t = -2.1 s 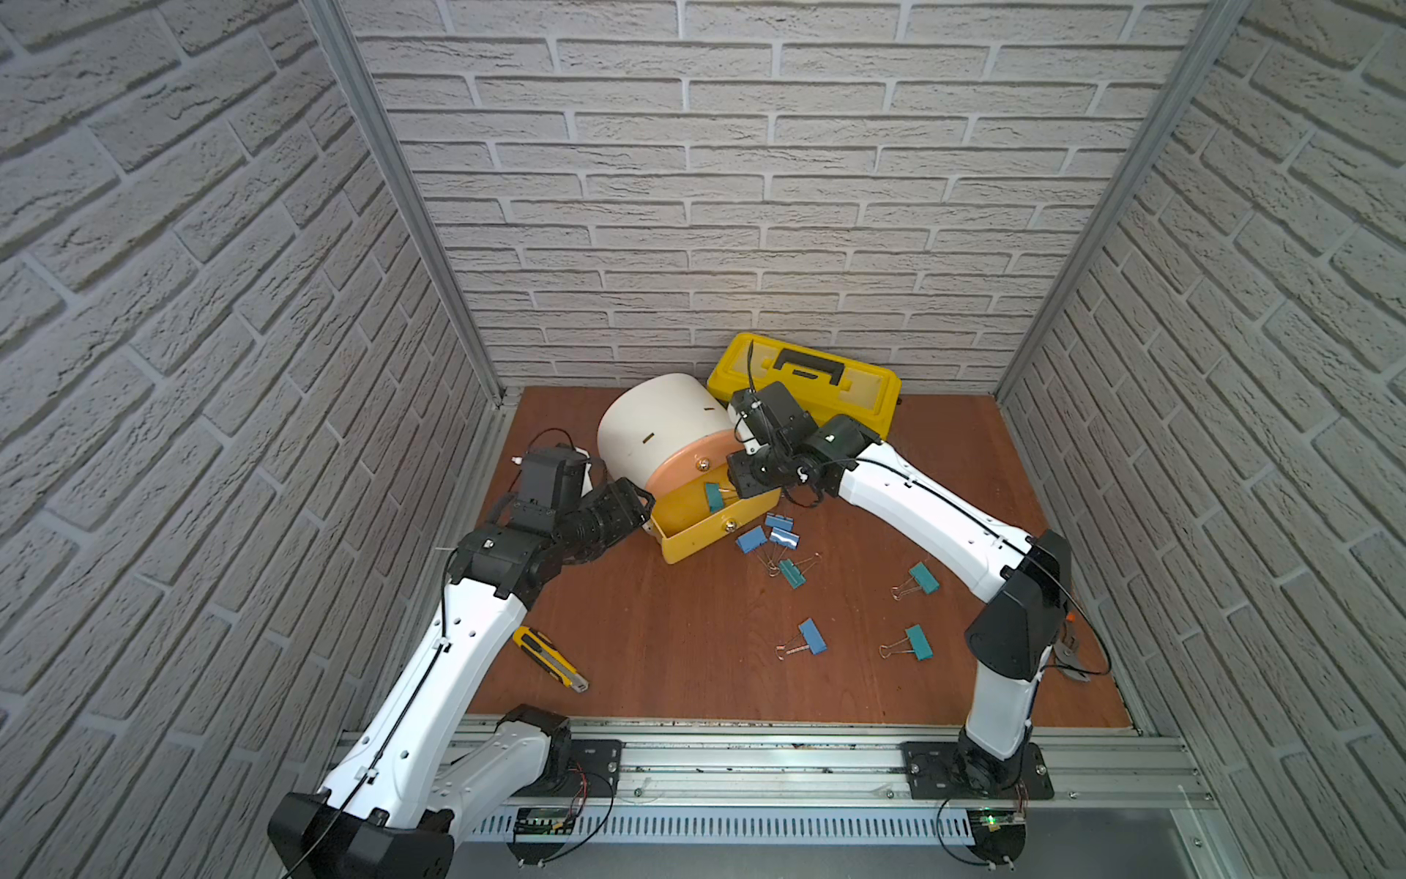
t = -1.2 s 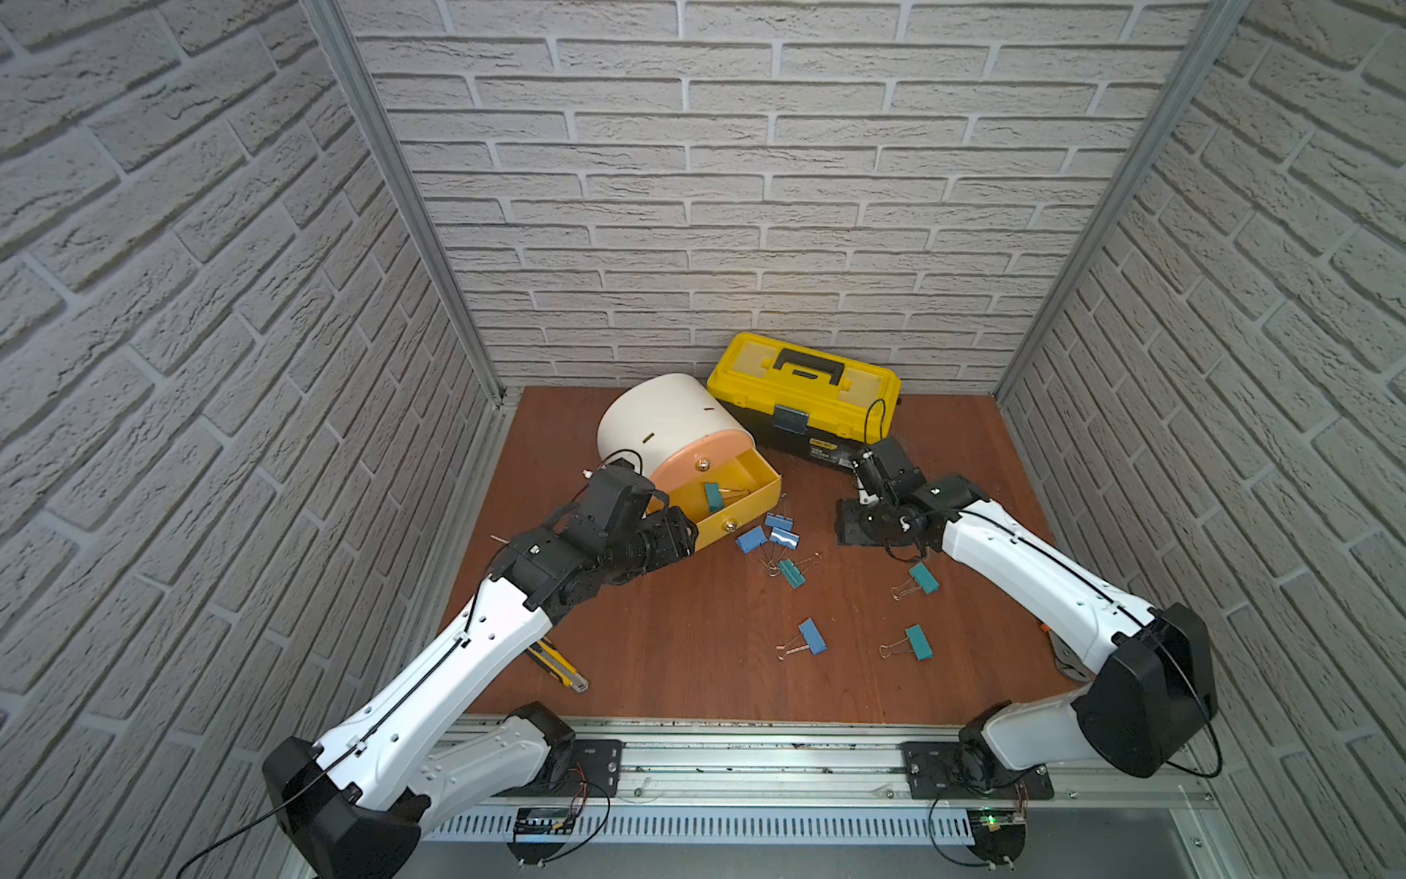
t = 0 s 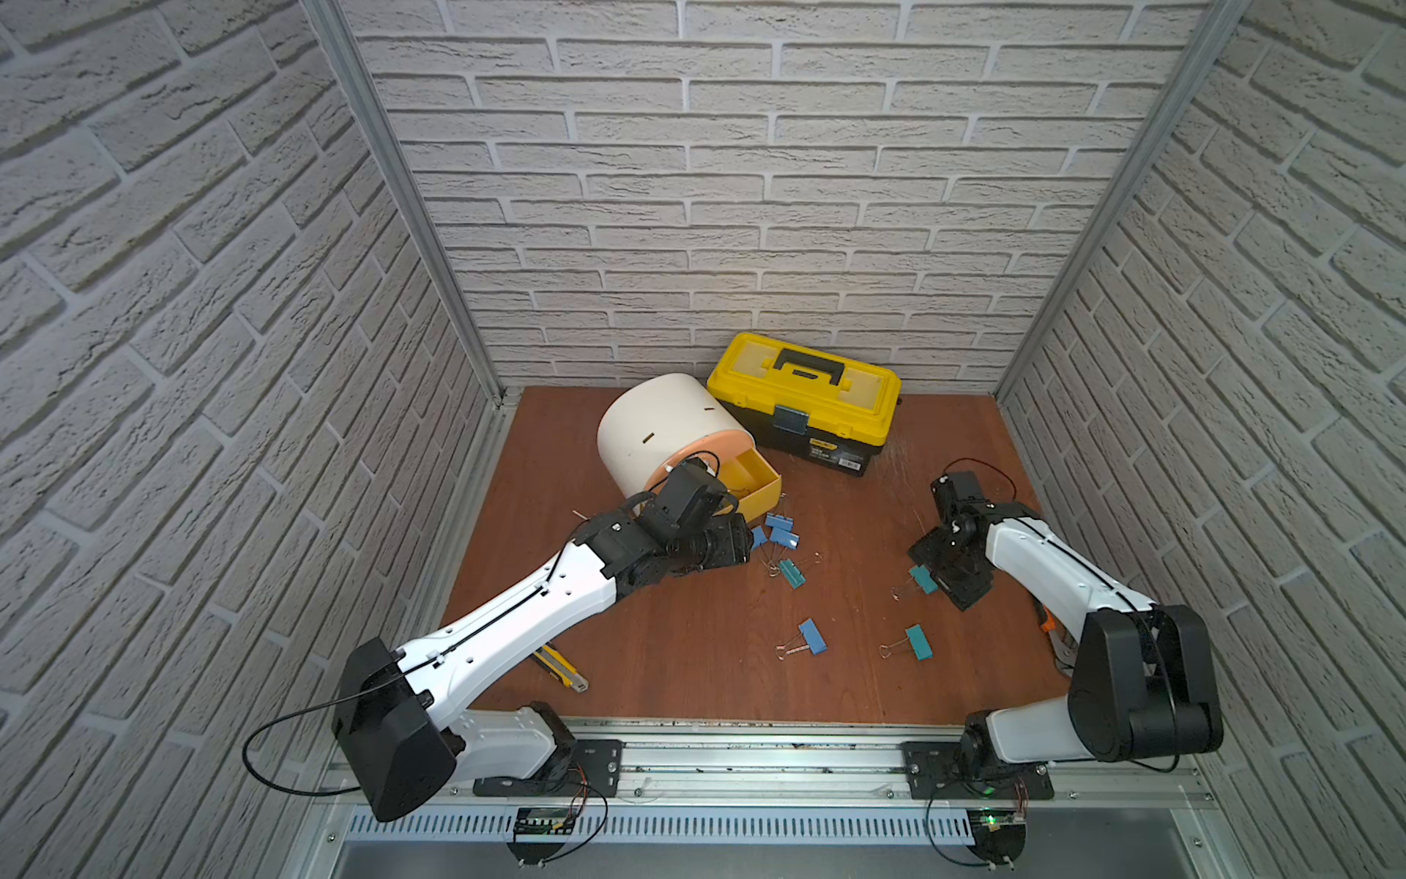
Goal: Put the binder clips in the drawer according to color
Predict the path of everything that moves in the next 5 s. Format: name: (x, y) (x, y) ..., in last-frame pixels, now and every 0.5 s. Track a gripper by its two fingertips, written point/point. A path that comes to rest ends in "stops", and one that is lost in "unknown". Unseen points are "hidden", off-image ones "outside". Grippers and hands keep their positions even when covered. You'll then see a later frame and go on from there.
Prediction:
teal binder clip: (921, 580) (921, 580) (921, 580) (921, 580) (921, 580) (919, 580) (916, 567) (903, 525) (867, 469) (795, 448) (755, 457)
robot's left gripper: (713, 545)/(752, 539) (720, 538)/(759, 533) (719, 537)/(758, 531) (717, 536)/(756, 529) (715, 536)/(754, 529) (715, 535)/(753, 529) (710, 530)/(749, 524) (692, 519)/(732, 511) (657, 508)/(696, 497) (630, 516)/(667, 499) (617, 531)/(650, 509)
robot's right gripper: (922, 564)/(953, 598) (920, 569)/(948, 604) (915, 557)/(943, 594) (914, 561)/(941, 598) (918, 562)/(941, 594) (918, 567)/(935, 591) (916, 556)/(932, 580) (910, 514)/(923, 540) (869, 446)/(880, 474) (788, 427)/(801, 454) (746, 438)/(761, 464)

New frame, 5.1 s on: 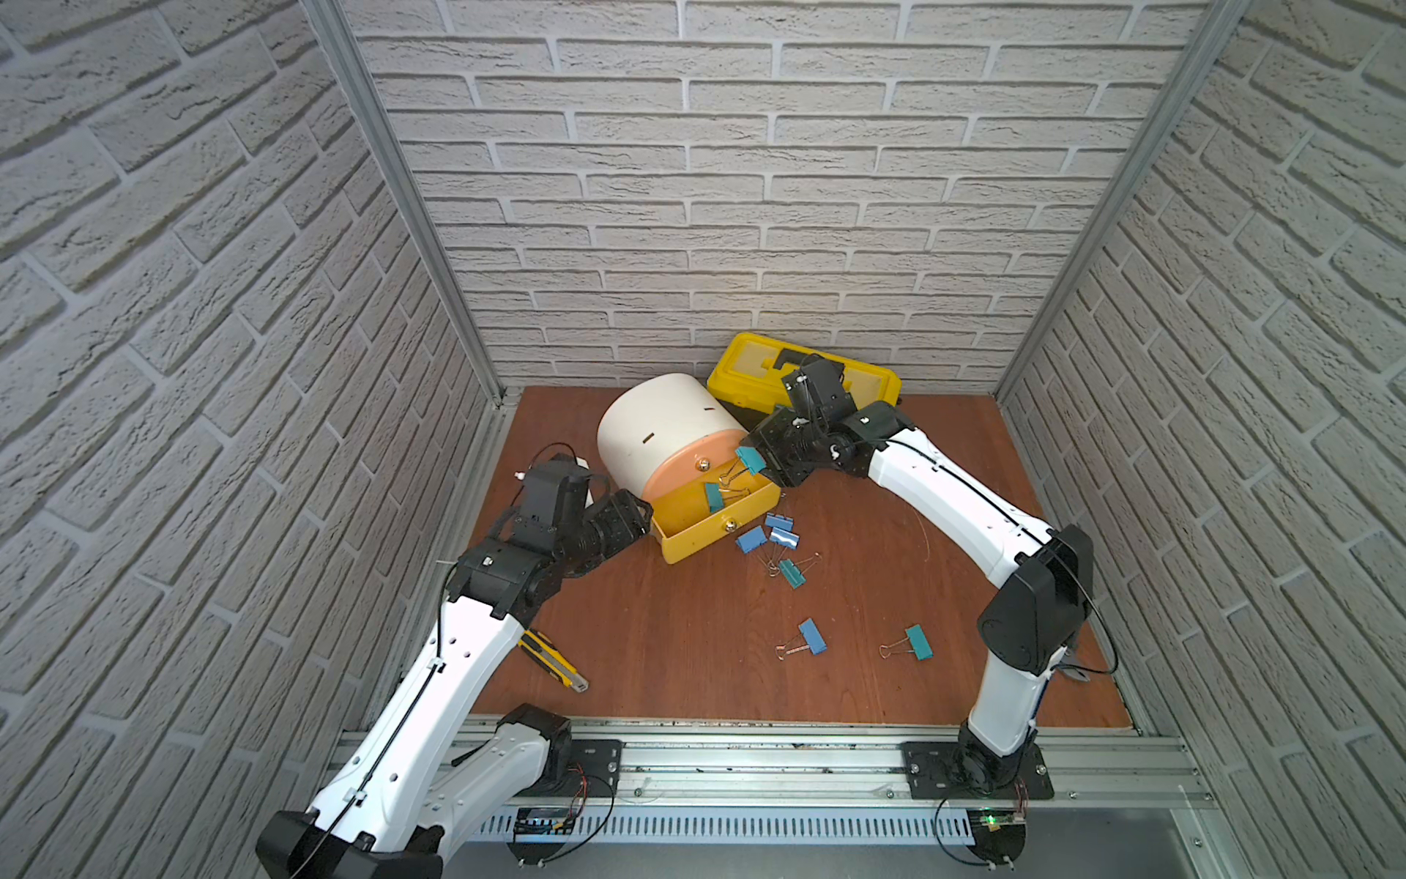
teal binder clip: (747, 461) (746, 474) (745, 487) stops
robot's left gripper: (618, 531)/(650, 509) (616, 530)/(648, 508) (617, 525)/(650, 504) (657, 523)/(695, 510) (690, 533)/(729, 525) (717, 540)/(756, 534) (725, 543)/(765, 539) (732, 541)/(772, 537) stops
robot's right gripper: (743, 442)/(759, 467) (739, 435)/(759, 466) (743, 437)/(765, 467) (792, 465)/(816, 493) (849, 543)/(880, 569) (891, 613)/(918, 652) (910, 626)/(933, 673) (913, 619)/(932, 666) (909, 614)/(929, 660) (910, 618)/(930, 662) (913, 626)/(928, 662)

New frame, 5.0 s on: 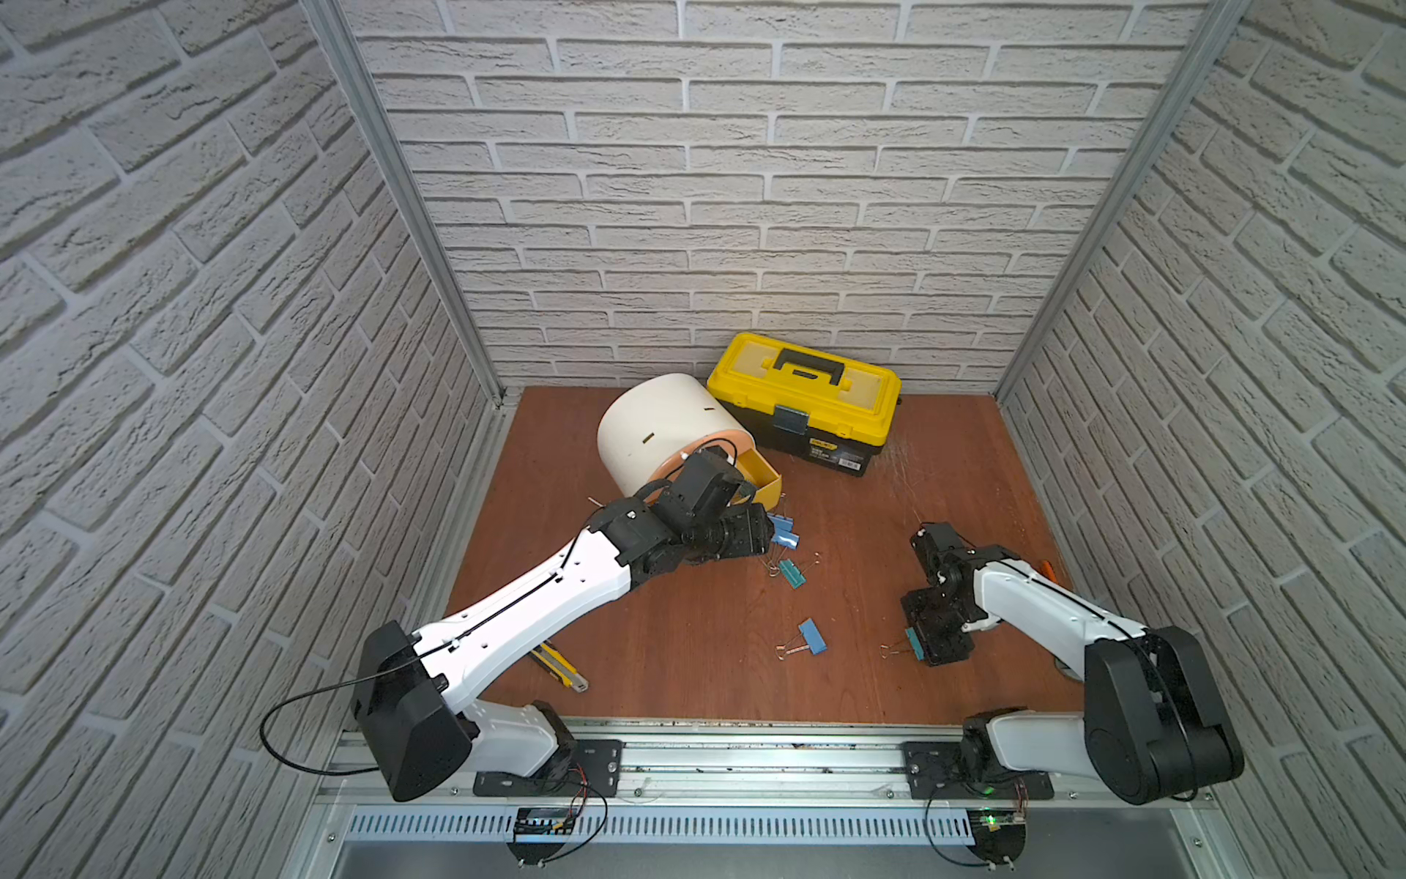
teal binder clip: (912, 642) (909, 636) (894, 587) (867, 525) (835, 470) (791, 446) (751, 447) (725, 460) (703, 472) (698, 474) (678, 501)
robot's left gripper: (733, 534)/(772, 528) (733, 532)/(773, 527) (732, 516)/(771, 510) (716, 506)/(754, 498) (687, 493)/(725, 482) (638, 484)/(674, 467) (615, 510)/(649, 489) (609, 519)/(642, 497) stops
robot's right gripper: (912, 626)/(928, 663) (912, 625)/(924, 655) (896, 573)/(906, 602) (876, 510)/(884, 540) (833, 458)/(841, 488) (789, 422)/(800, 451) (746, 428)/(761, 456) (702, 450)/(721, 475) (697, 453)/(719, 475) (692, 450)/(714, 472) (685, 447)/(715, 475)

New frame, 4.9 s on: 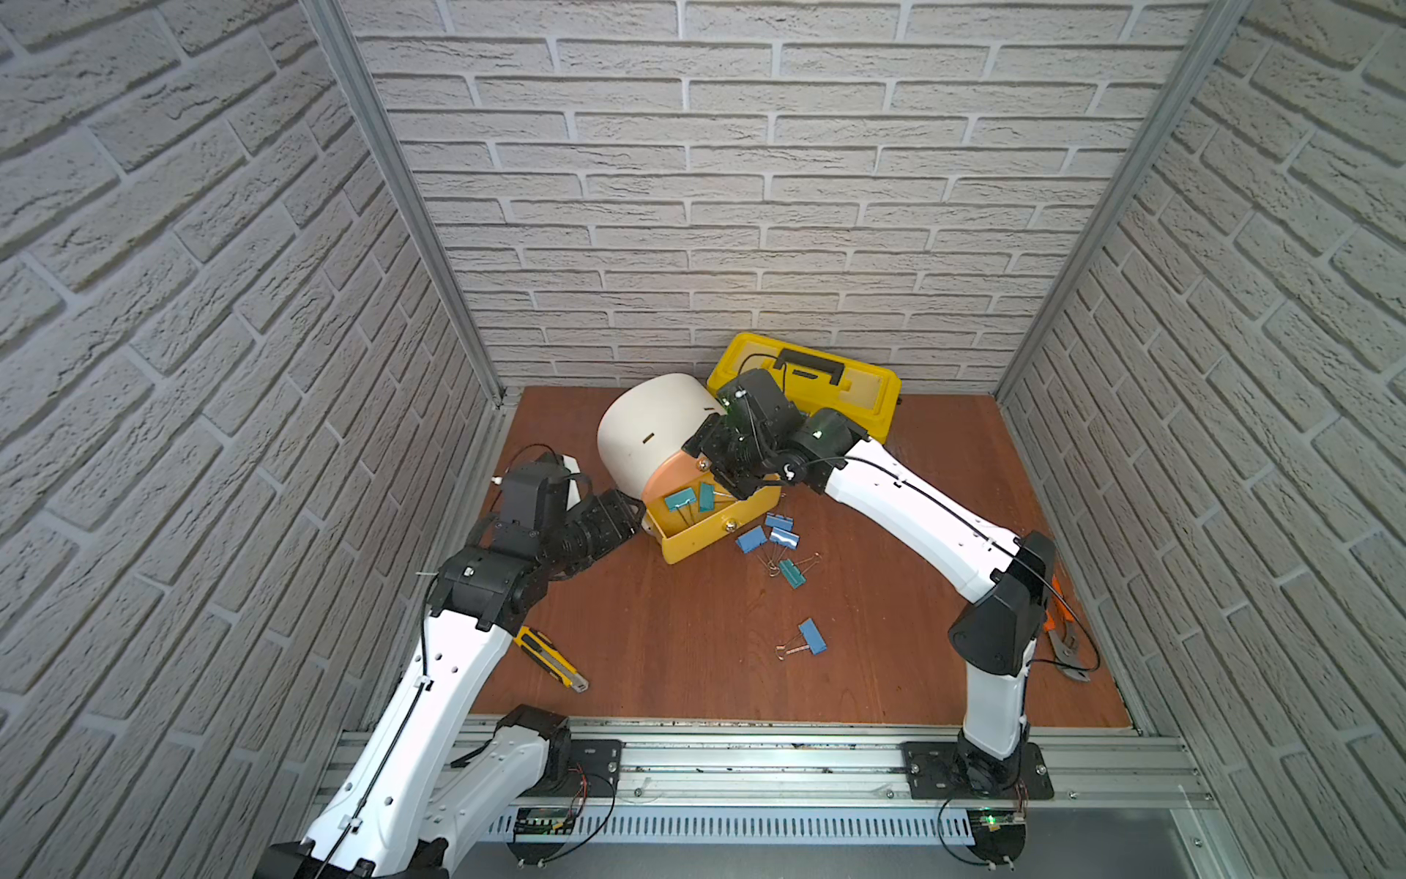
robot's left gripper: (612, 529)/(643, 507) (613, 530)/(645, 508) (639, 529)/(674, 512) (663, 534)/(701, 521) (668, 543)/(707, 531) (664, 543)/(702, 530) (656, 544)/(694, 530) (645, 539)/(683, 523) (637, 538)/(674, 520) stops
robot's right gripper: (685, 446)/(715, 475) (688, 446)/(720, 469) (719, 453)/(756, 467) (785, 507)/(818, 509) (799, 561)/(825, 560) (790, 569)/(825, 581) (800, 561)/(830, 595) (789, 559)/(812, 598) stops

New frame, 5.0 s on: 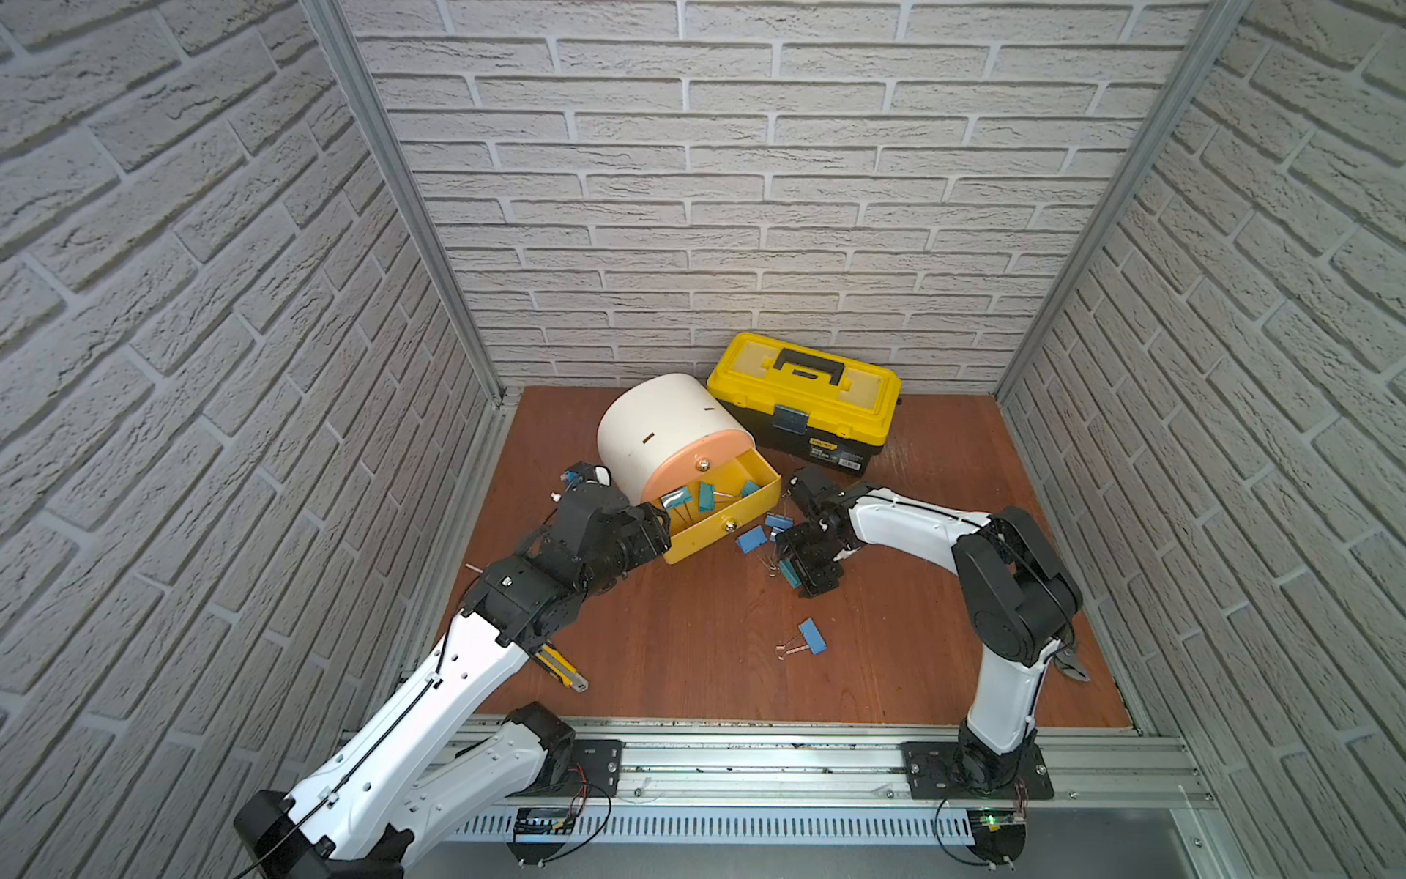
teal binder clip: (789, 574) (790, 573) (799, 565) (808, 558) (797, 514) (787, 470) (767, 459) (743, 468) (722, 490) stops
robot's left gripper: (630, 535)/(666, 516) (629, 535)/(665, 516) (631, 536)/(667, 517) (640, 525)/(677, 509) (654, 499)/(692, 484) (650, 483)/(684, 464) (645, 482)/(679, 462) (637, 488)/(671, 468) (632, 491)/(666, 470) (636, 498)/(671, 479) (656, 511)/(694, 496)
robot's right gripper: (782, 558)/(801, 595) (782, 560)/(798, 591) (789, 568)/(802, 594) (803, 545)/(816, 572) (808, 500)/(824, 526) (793, 454)/(813, 478) (745, 453)/(767, 474) (732, 463)/(756, 484) (724, 459)/(752, 484) (726, 449)/(755, 468) (746, 458)/(773, 470)

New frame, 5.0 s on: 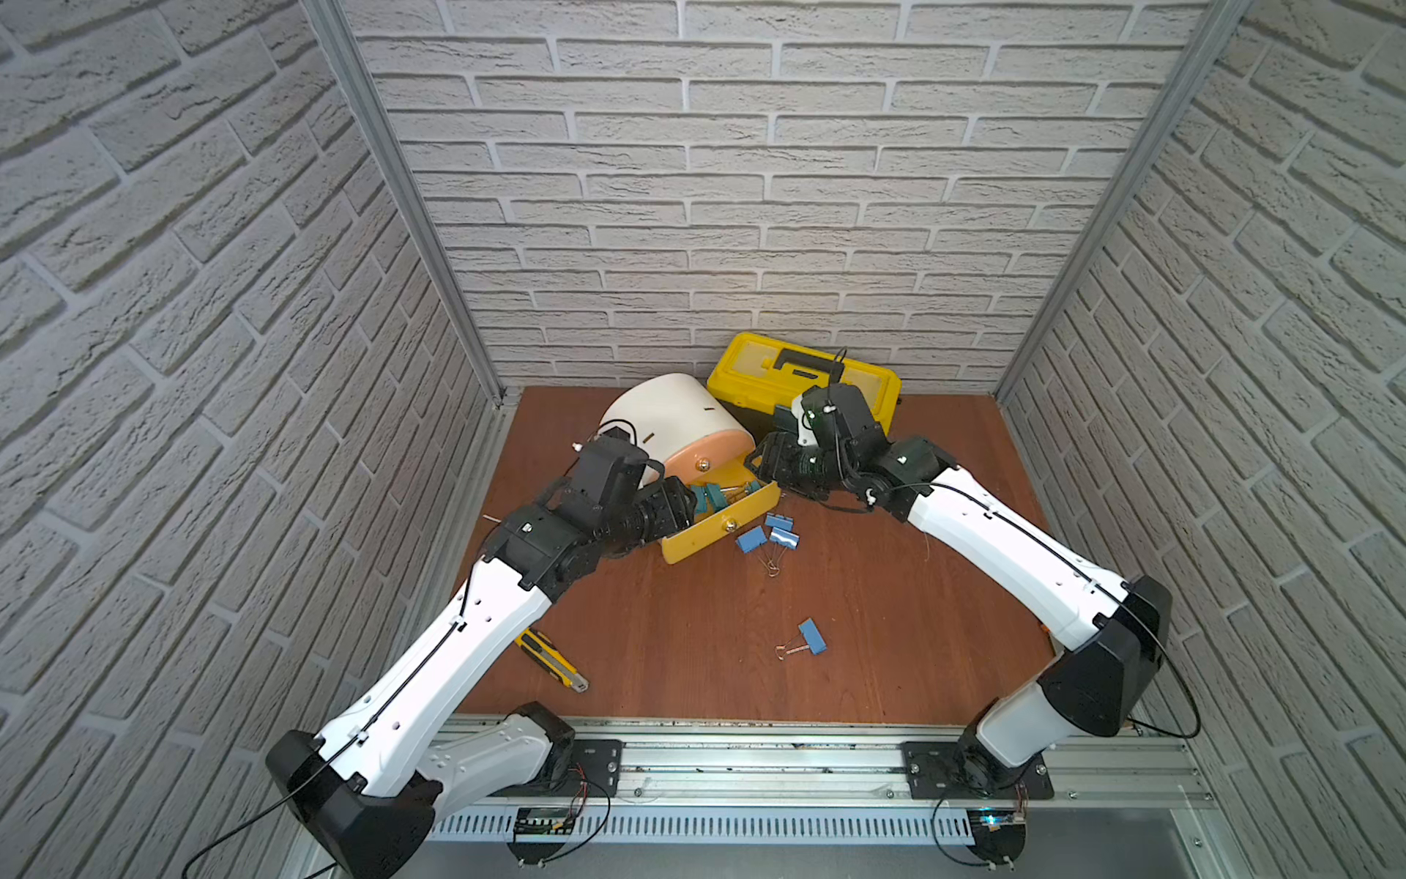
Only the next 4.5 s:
robot's left gripper: (657, 514)/(695, 499) (650, 556)/(687, 541) (642, 591)/(676, 575) (645, 596)/(678, 580) (644, 589)/(677, 572) (635, 591)/(668, 573) (631, 591)/(664, 573) stops
robot's right gripper: (748, 460)/(774, 472) (767, 498)/(785, 504) (770, 519)/(784, 524) (749, 523)/(761, 527) (728, 528)/(741, 532) (722, 533)/(734, 537) (718, 526)/(727, 528) (712, 517)/(720, 519) (712, 508)/(720, 511) (713, 499)/(727, 505)

